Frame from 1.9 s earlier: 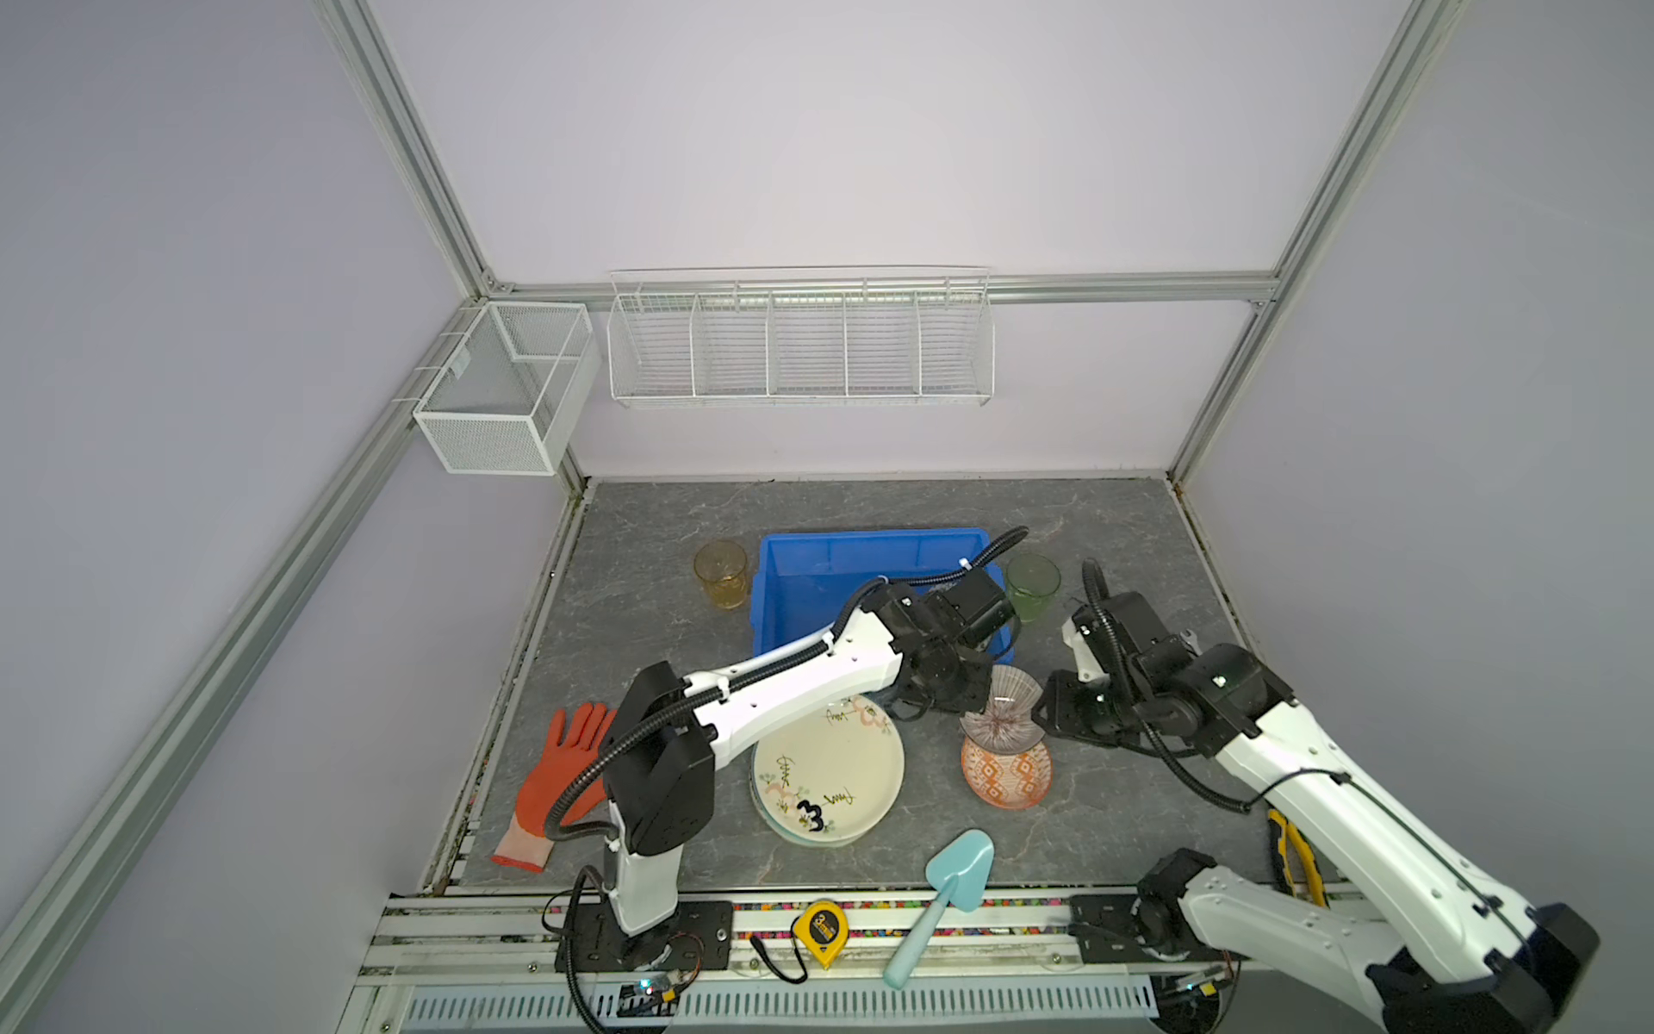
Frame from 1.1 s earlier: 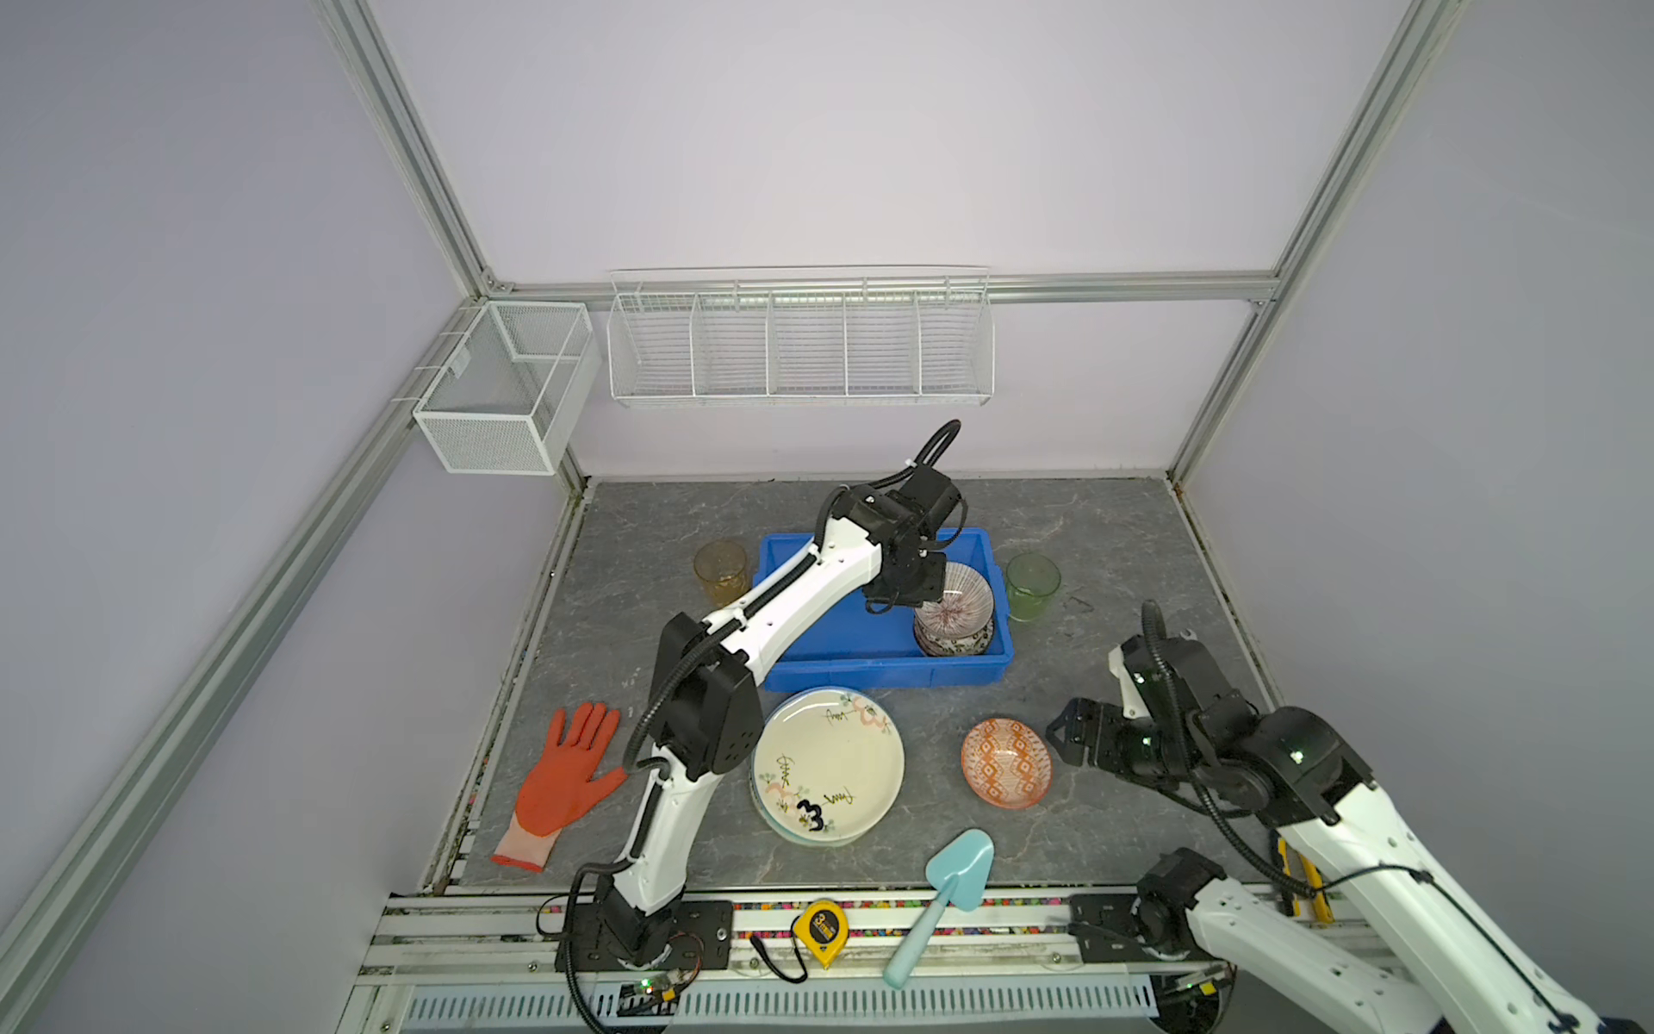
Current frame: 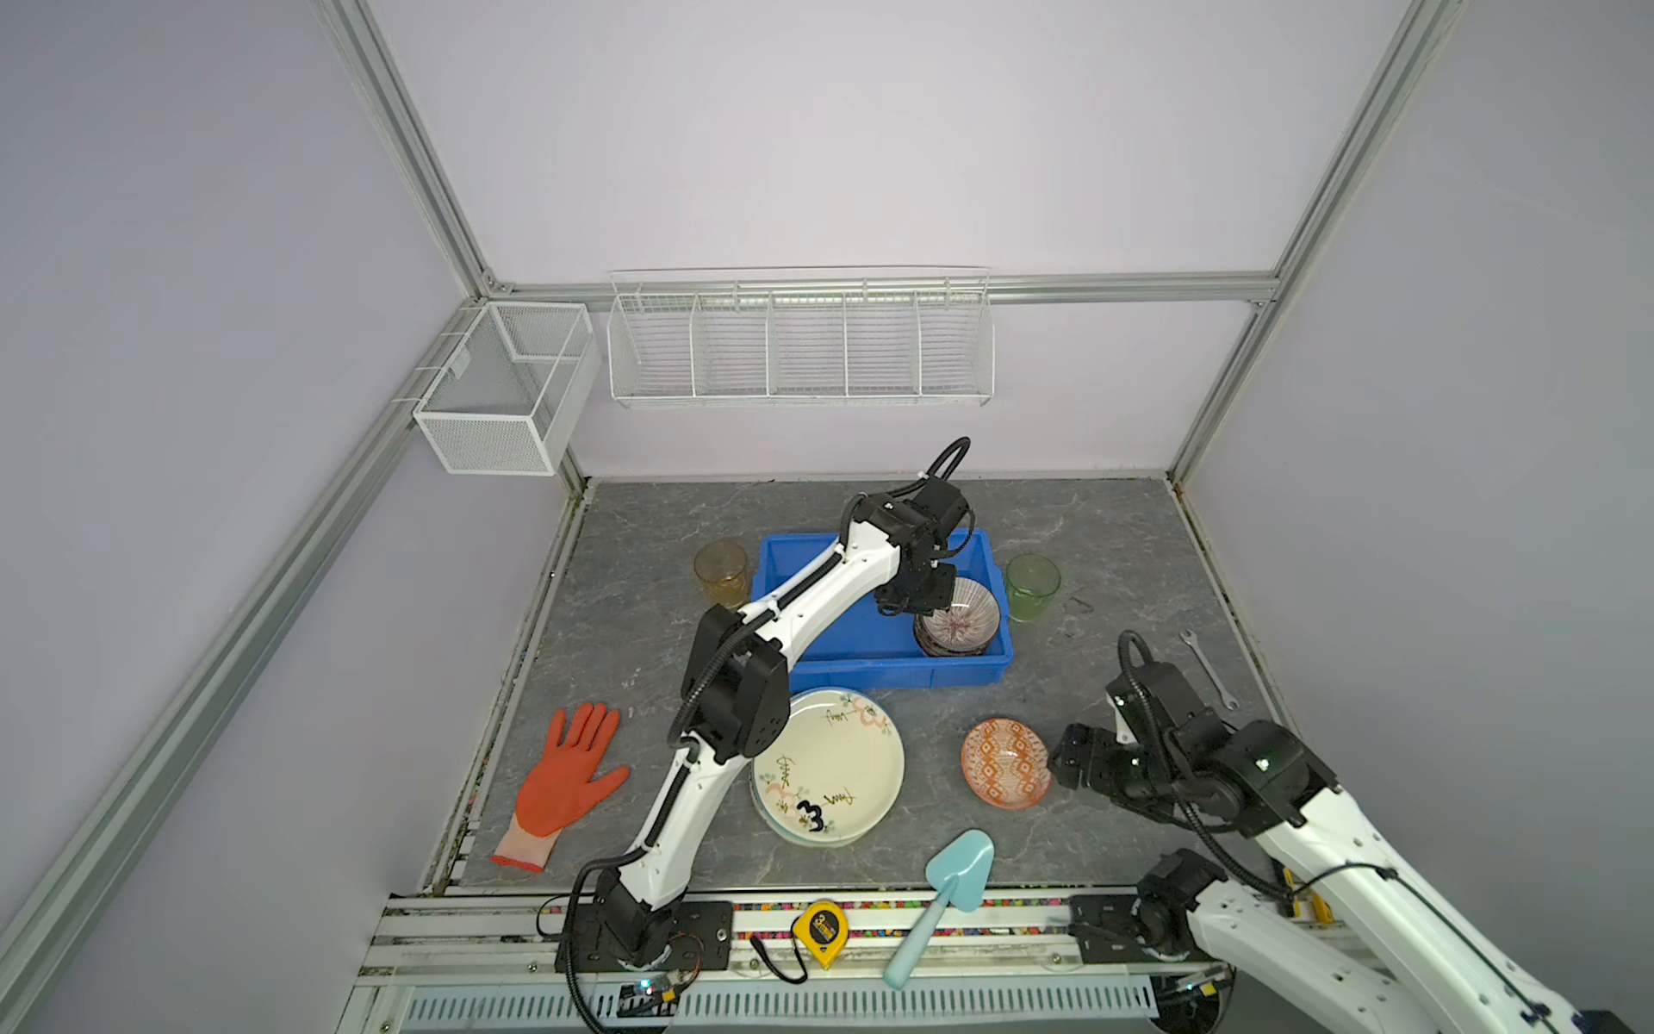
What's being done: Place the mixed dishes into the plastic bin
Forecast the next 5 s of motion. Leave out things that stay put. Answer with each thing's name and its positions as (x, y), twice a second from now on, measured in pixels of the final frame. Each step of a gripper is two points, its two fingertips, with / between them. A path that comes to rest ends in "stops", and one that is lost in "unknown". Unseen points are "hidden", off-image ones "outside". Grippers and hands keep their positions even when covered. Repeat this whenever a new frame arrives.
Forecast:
orange patterned bowl: (1005, 763) (1005, 763) (1005, 763) (1005, 763) (1005, 763) (1005, 763) (1005, 763) (1003, 762) (989, 753) (966, 725) (909, 717)
robot's left gripper: (926, 611)/(934, 612) (921, 611)/(949, 614) (910, 603)/(958, 607) (904, 613)/(955, 615) (915, 632)/(964, 630) (911, 628)/(962, 626) (873, 617)/(942, 614) (816, 641)/(887, 635) (771, 684)/(843, 672) (780, 718)/(849, 697) (815, 723)/(873, 706)
robot's right gripper: (1050, 755)/(1107, 777) (1049, 754)/(1106, 776) (1047, 757)/(1104, 779) (1038, 757)/(1094, 778) (1030, 753)/(1085, 774) (1023, 760)/(1081, 781) (1014, 757)/(1064, 772) (1020, 757)/(1045, 763) (1029, 756)/(1032, 756) (998, 713)/(1000, 713) (940, 704)/(942, 704)

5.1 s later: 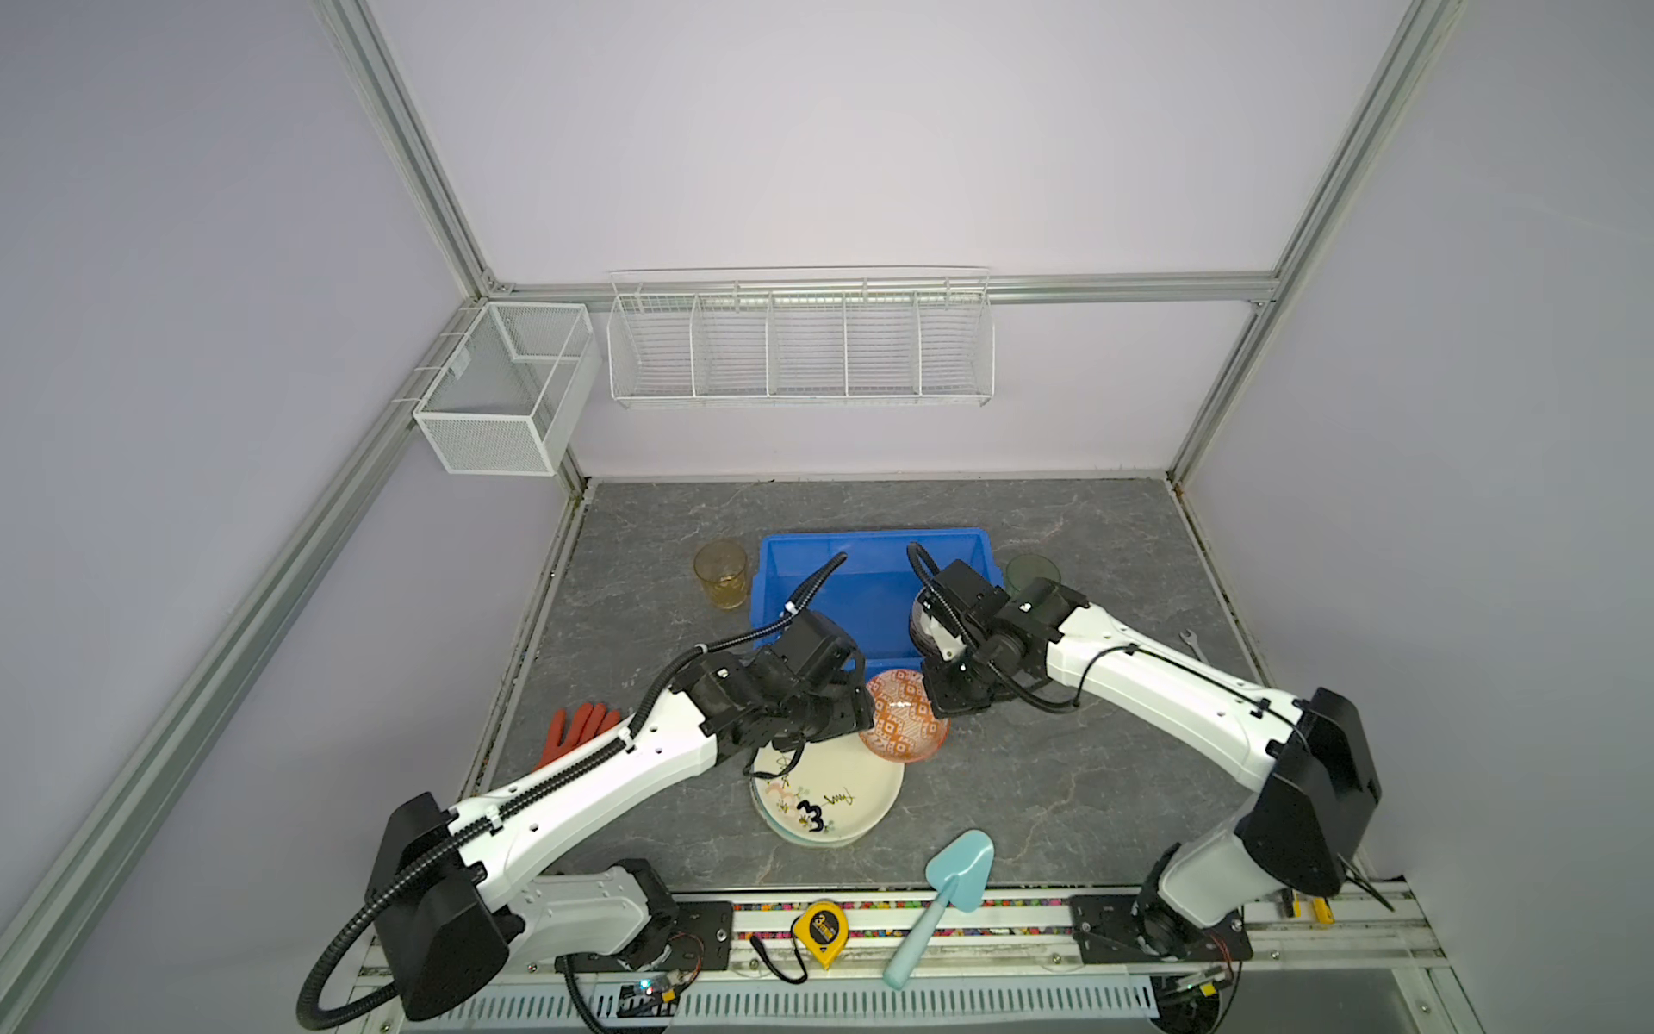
orange patterned bowl: (902, 716) (904, 709) (915, 706) (926, 687) (933, 620) (948, 589) (949, 603) stops
robot's left gripper: (818, 722)/(871, 706) (849, 714)/(863, 711) (872, 705)/(875, 705) (882, 691)/(886, 691) (892, 621)/(896, 620) (914, 584)/(917, 584) (915, 600)/(919, 600) (916, 610)/(922, 610) (904, 612)/(946, 612) (901, 600)/(959, 598) (892, 585)/(958, 582)
robot's right gripper: (936, 703)/(939, 703) (927, 701)/(929, 701) (944, 694)/(953, 693) (947, 692)/(993, 689) (1007, 710)/(1068, 713) (1070, 738)/(1132, 753) (1080, 747)/(1143, 766) (1072, 746)/(1136, 764) stops

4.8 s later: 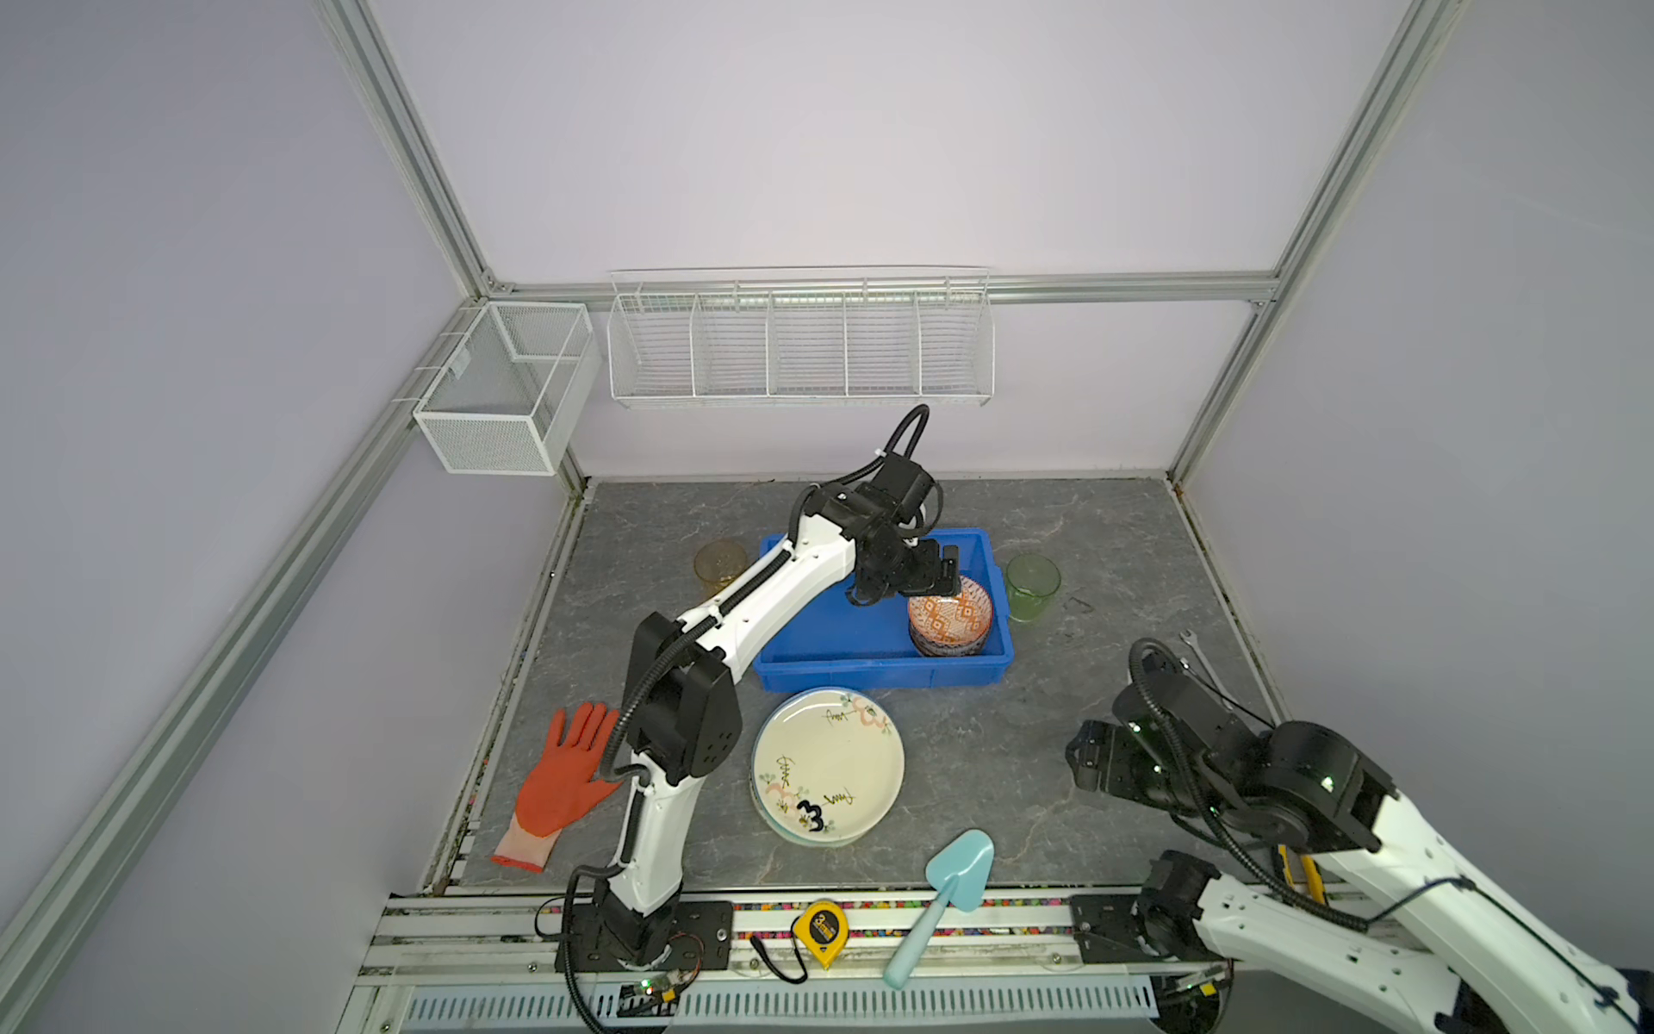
robot's left gripper: (898, 593)/(962, 590) (868, 594)/(936, 593) (748, 657)/(820, 643) (703, 747)/(772, 719) (719, 779)/(781, 744) (732, 773)/(790, 736) (736, 775)/(793, 739) (743, 784)/(796, 745) (743, 777)/(792, 740) (745, 785)/(788, 752) (747, 787)/(786, 757)
robot's right gripper: (1067, 745)/(1130, 763) (1042, 741)/(1100, 754) (946, 727)/(998, 730) (882, 739)/(934, 739) (850, 745)/(903, 742) (840, 743)/(894, 740) (830, 748)/(884, 745) stops

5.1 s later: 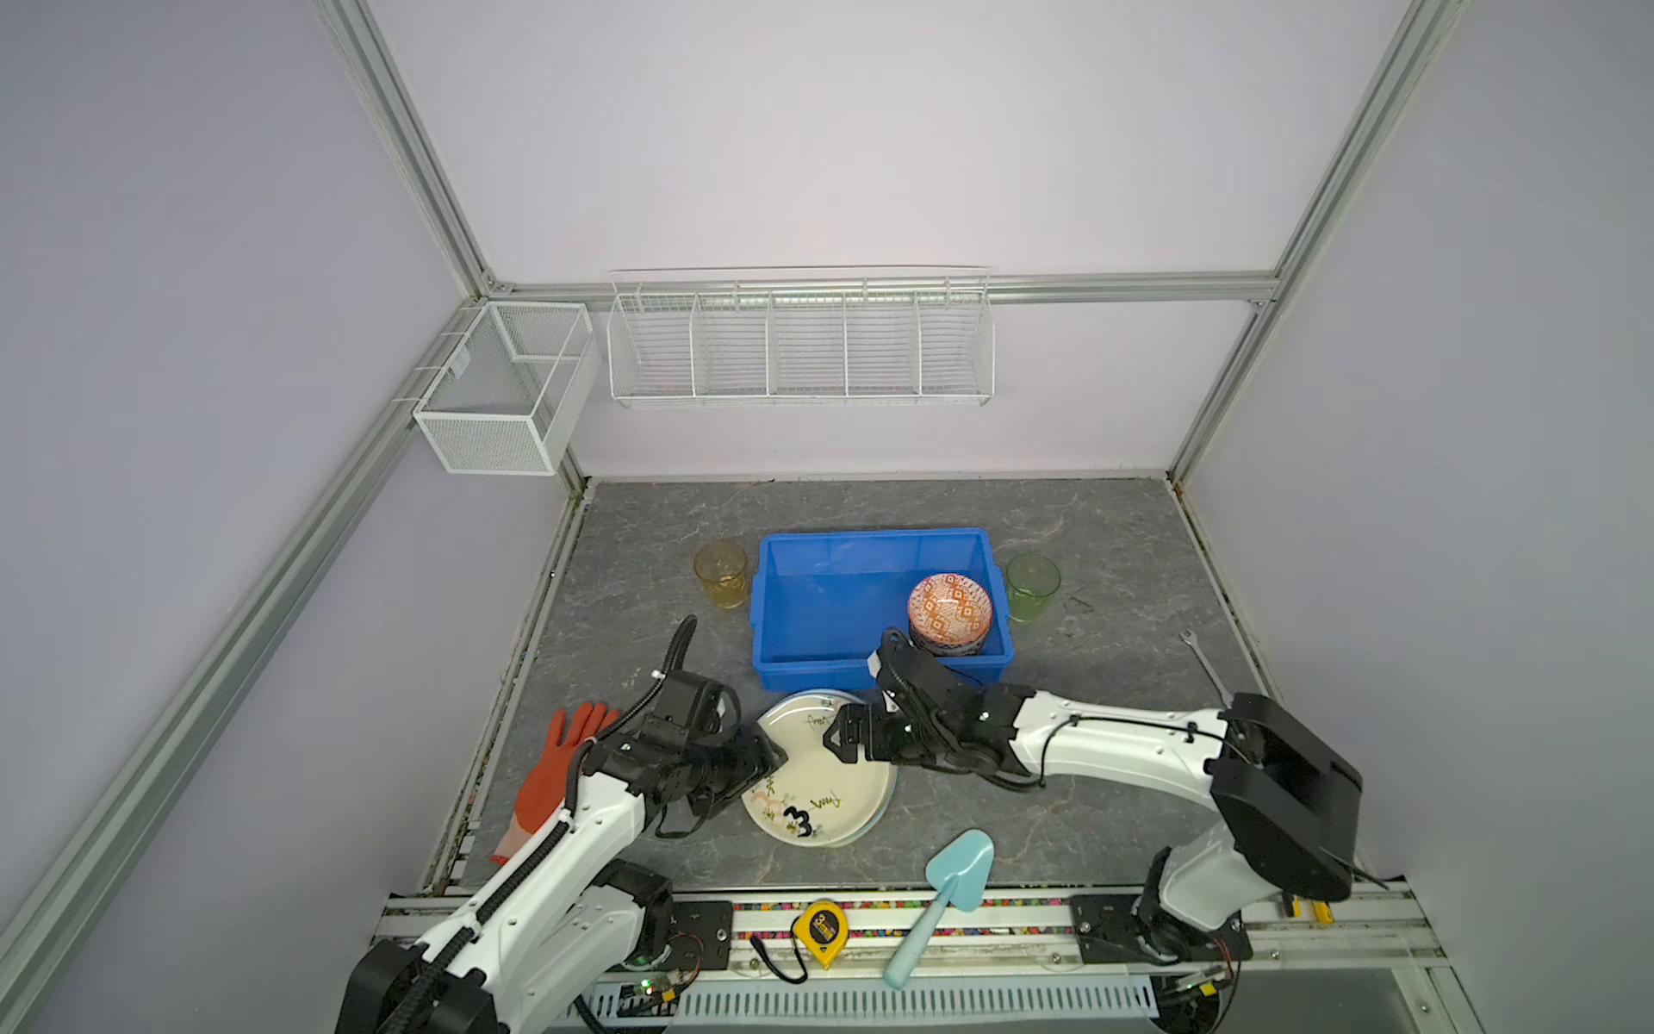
cream floral plate: (817, 768) (817, 768) (815, 764) (814, 759) (816, 754) (833, 736) (876, 688) (924, 687) (930, 680) (932, 669) (917, 661)
robot's left gripper: (747, 787)/(785, 758) (748, 786)/(781, 760) (748, 773)/(775, 751) (753, 766)/(771, 752) (761, 749)/(765, 746) (777, 722)/(782, 719) (821, 670)/(824, 668) (871, 658)/(874, 656) (875, 649)/(879, 647) (878, 641)/(881, 640) (861, 652)/(886, 640)
robot's right gripper: (826, 738)/(877, 741) (827, 739)/(877, 743) (827, 747)/(878, 750) (823, 753)/(875, 753) (828, 758)/(880, 757) (859, 726)/(910, 727) (948, 699)/(984, 709) (970, 712)/(992, 723) (980, 692)/(991, 698) (977, 679)/(981, 682) (970, 666)/(973, 668)

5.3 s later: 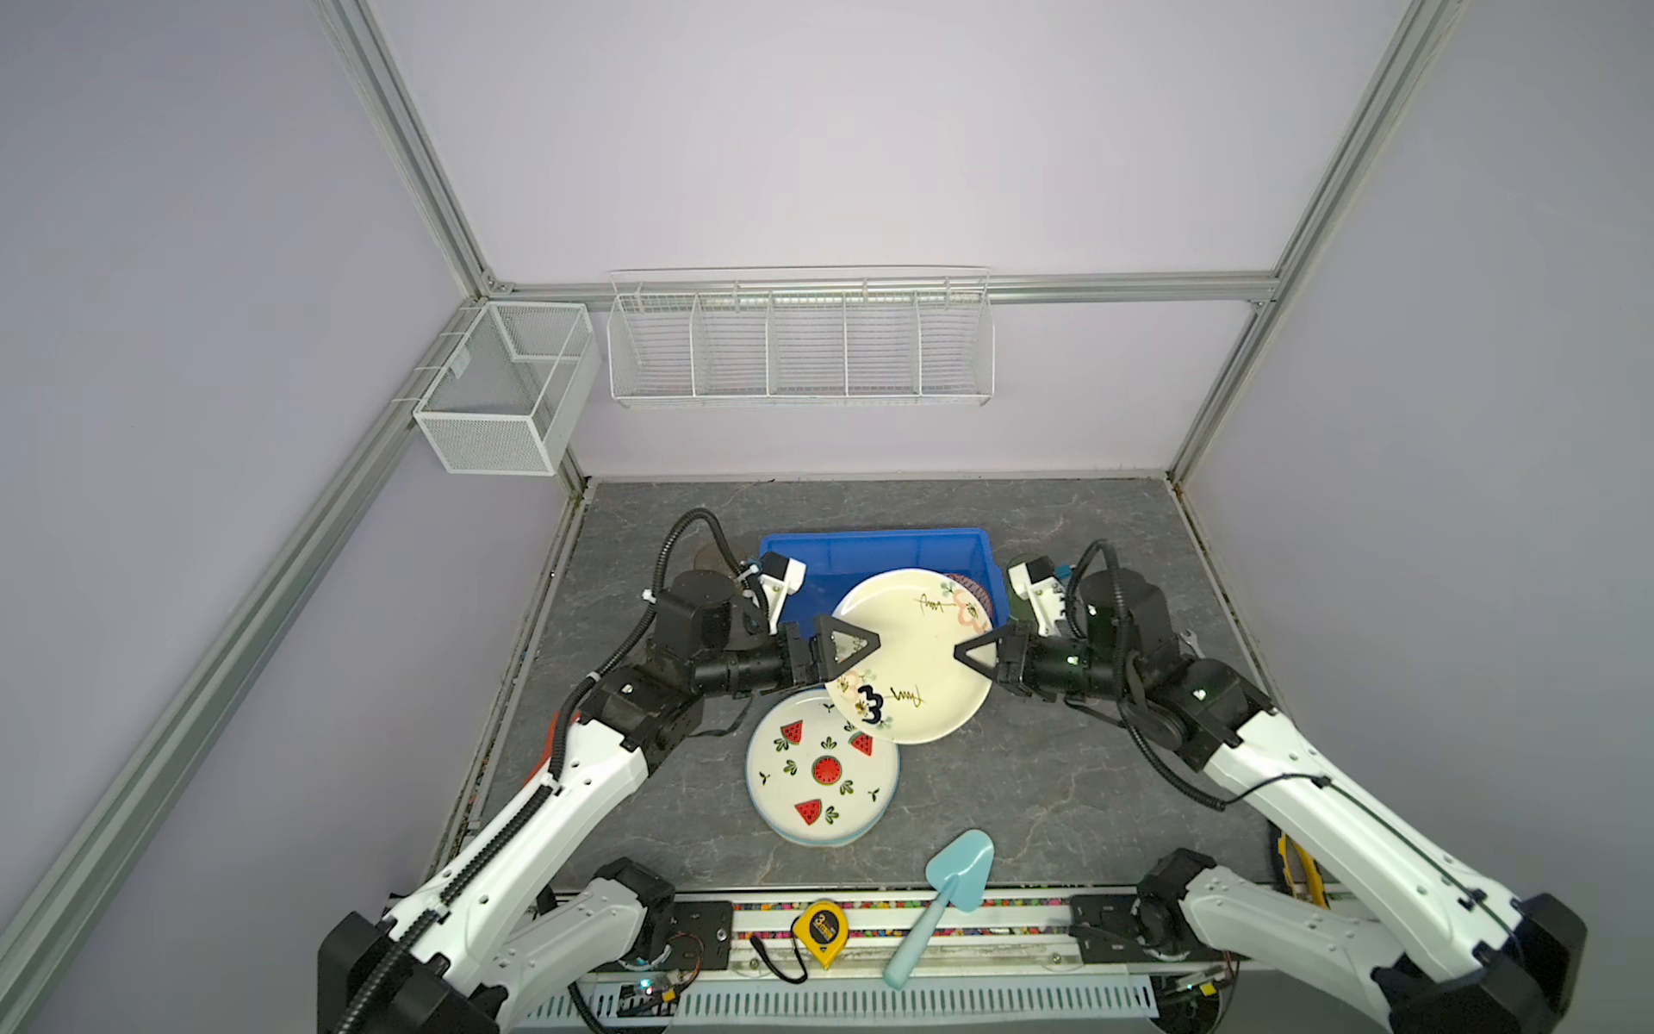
cream floral plate: (907, 657) (894, 626) (865, 595) (846, 580) (843, 589) (839, 597) (836, 603) stops
robot's left gripper: (838, 656)/(875, 643) (765, 673)/(809, 658) (721, 711)/(771, 694) (717, 712)/(772, 691) (732, 686)/(788, 665) (738, 671)/(791, 649) (736, 670)/(791, 650) stops
robot's right gripper: (958, 652)/(961, 654) (940, 616)/(943, 618) (904, 562)/(909, 563) (869, 561)/(874, 562) (870, 574)/(875, 574) (871, 576)/(876, 576) (866, 577)/(870, 577) (866, 577)/(870, 577) (870, 574)/(881, 574) stops

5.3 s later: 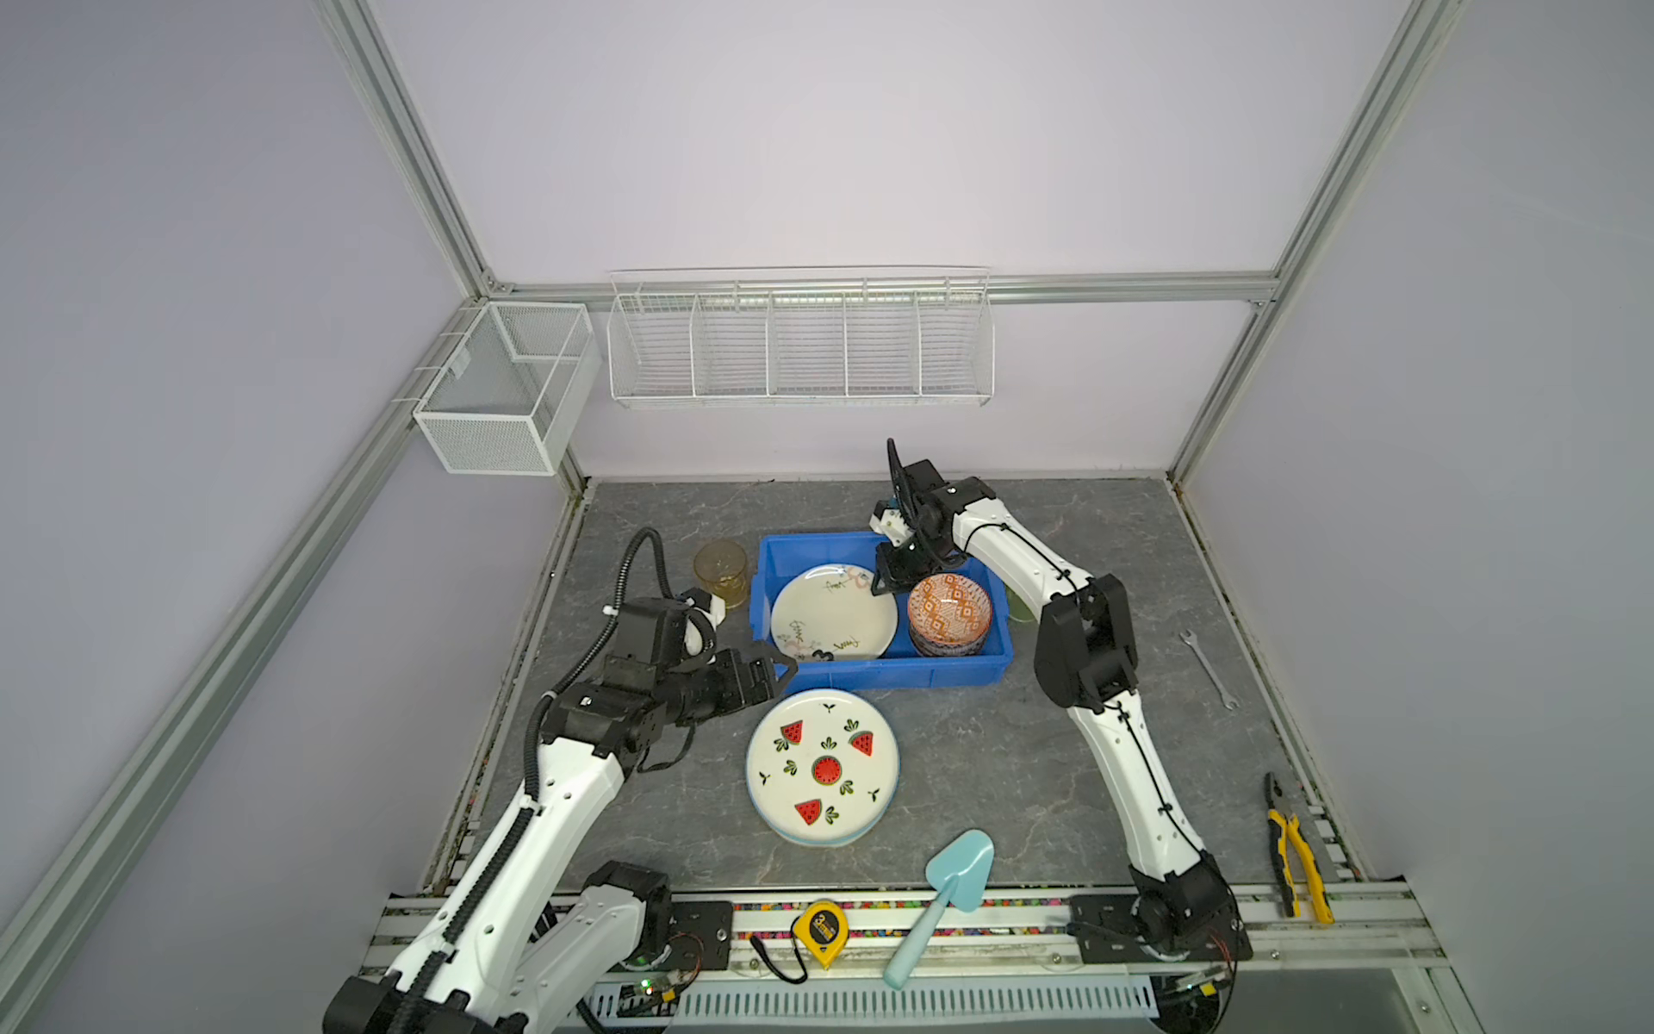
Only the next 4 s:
robot's left gripper: (739, 688)/(793, 667) (739, 688)/(794, 666) (739, 687)/(793, 666) (729, 696)/(785, 673) (717, 718)/(778, 689) (725, 765)/(782, 730) (737, 767)/(790, 730) stops
robot's right gripper: (874, 587)/(887, 586) (872, 586)/(889, 584) (878, 558)/(896, 555) (896, 535)/(917, 531) (902, 630)/(950, 615) (882, 726)/(932, 715) (875, 735)/(927, 731) (861, 739)/(911, 734) (839, 750)/(890, 743)

